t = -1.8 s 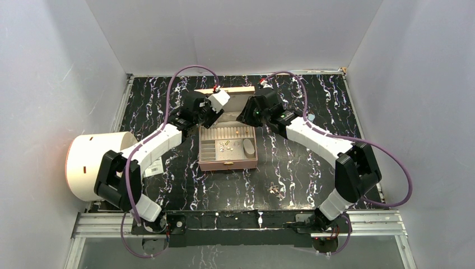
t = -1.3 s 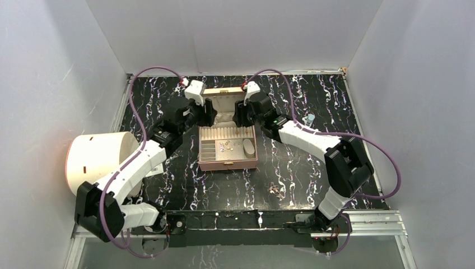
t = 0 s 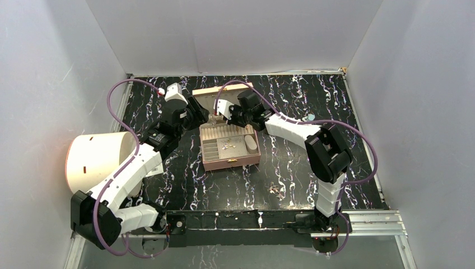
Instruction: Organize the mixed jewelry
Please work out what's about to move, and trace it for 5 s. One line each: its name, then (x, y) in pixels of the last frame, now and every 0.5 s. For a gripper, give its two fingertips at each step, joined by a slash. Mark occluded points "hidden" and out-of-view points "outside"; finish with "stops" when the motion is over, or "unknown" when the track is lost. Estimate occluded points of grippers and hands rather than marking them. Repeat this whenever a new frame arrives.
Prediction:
robot's left gripper: (197, 115)/(208, 111) (207, 118)/(217, 115) (207, 123)/(216, 120) (210, 118)/(215, 116) (213, 114)/(214, 114) (216, 104)/(217, 103) (216, 102)/(217, 101) (215, 102)/(216, 101) (214, 101)/(215, 100) (214, 102)/(215, 100) (212, 106)/(216, 101)

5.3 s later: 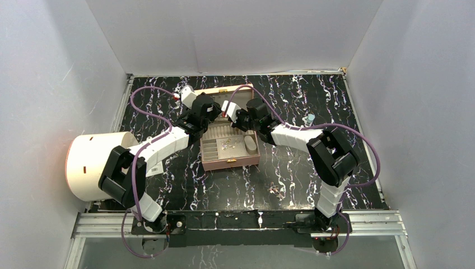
robot's left gripper: (211, 110)/(217, 104) (211, 110)/(221, 104) (207, 110)/(218, 104) (206, 107)/(218, 100) (205, 100)/(217, 96) (207, 110)/(217, 106) (212, 114)/(220, 111) (213, 111)/(221, 107) (208, 109)/(218, 105) (214, 110)/(223, 106) (218, 104)/(225, 101)

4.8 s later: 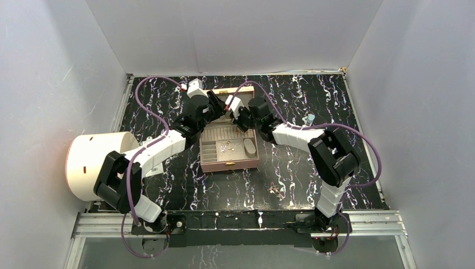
pink jewelry box: (228, 132) (226, 132) (224, 134) (223, 134) (223, 134) (223, 134) (223, 134) (223, 134) (222, 132) (219, 128) (218, 126)
robot's left gripper: (217, 106)/(225, 103) (221, 106)/(228, 103) (222, 106)/(229, 103) (223, 107)/(230, 104) (221, 107)/(229, 104) (219, 107)/(228, 103) (209, 109)/(221, 105) (176, 139)/(193, 131) (187, 152)/(201, 144) (192, 150)/(205, 143) (182, 137)/(198, 129)
robot's right gripper: (231, 121)/(231, 121) (232, 124)/(232, 124) (231, 128)/(231, 128) (231, 129)/(231, 129) (229, 132)/(231, 129) (233, 125)/(237, 120) (237, 126)/(245, 121) (255, 140)/(266, 145) (250, 145)/(255, 147) (247, 131)/(248, 131) (263, 147)/(271, 149)

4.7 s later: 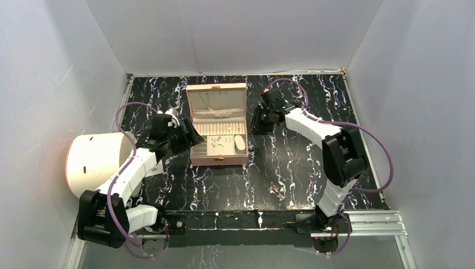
thin chain necklace: (276, 191) (276, 191) (276, 191) (277, 192) (279, 192) (279, 191) (278, 190) (279, 188) (279, 188) (280, 186) (278, 169)
robot's left gripper: (190, 147)/(204, 140) (181, 137)/(197, 130) (192, 139)/(204, 131) (190, 139)/(203, 131) (189, 139)/(202, 132) (188, 140)/(202, 133) (188, 138)/(202, 132) (187, 140)/(201, 133) (187, 139)/(202, 132) (193, 137)/(207, 131) (195, 133)/(208, 127)
robot's right gripper: (249, 132)/(253, 133) (274, 167)/(280, 168) (278, 187)/(284, 188) (278, 192)/(284, 193) (287, 191)/(288, 192) (279, 184)/(286, 184) (282, 185)/(288, 185) (281, 179)/(289, 180) (283, 178)/(284, 178) (284, 176)/(284, 176) (277, 154)/(277, 154)

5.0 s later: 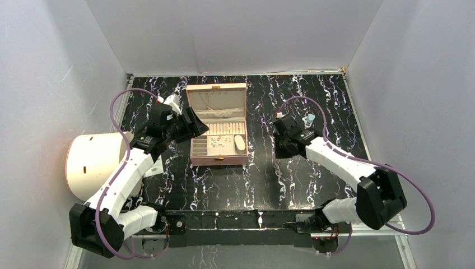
thin chain necklace: (278, 170) (276, 156) (255, 130) (236, 119) (229, 113) (228, 111) (227, 111) (227, 111) (227, 111) (226, 106) (226, 106)
robot's left gripper: (195, 133)/(208, 128) (190, 132)/(203, 125) (184, 138)/(198, 129) (185, 147)/(199, 138) (185, 148)/(198, 138) (185, 148)/(198, 138) (185, 148)/(198, 138) (185, 148)/(198, 138) (187, 140)/(201, 132) (199, 121)/(212, 116) (201, 110)/(214, 105)
robot's right gripper: (278, 156)/(278, 156) (269, 136)/(269, 136) (247, 112)/(247, 112) (229, 101)/(229, 101) (226, 90)/(226, 90) (228, 90)/(228, 90) (231, 90)/(231, 90) (229, 93)/(229, 93) (226, 99)/(232, 98) (237, 107)/(242, 109) (235, 109)/(240, 113)

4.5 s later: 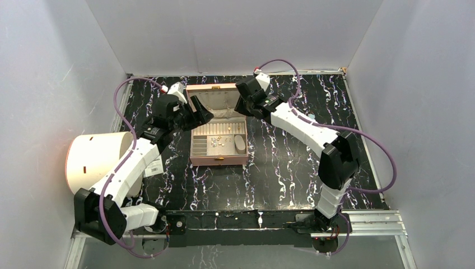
robot's left gripper: (200, 120)/(213, 115) (201, 110)/(214, 105) (205, 105)/(219, 100) (218, 109)/(228, 106) (226, 108)/(235, 105) (225, 107)/(232, 106) (228, 109)/(231, 108) (228, 110)/(229, 110) (227, 105)/(228, 105) stops

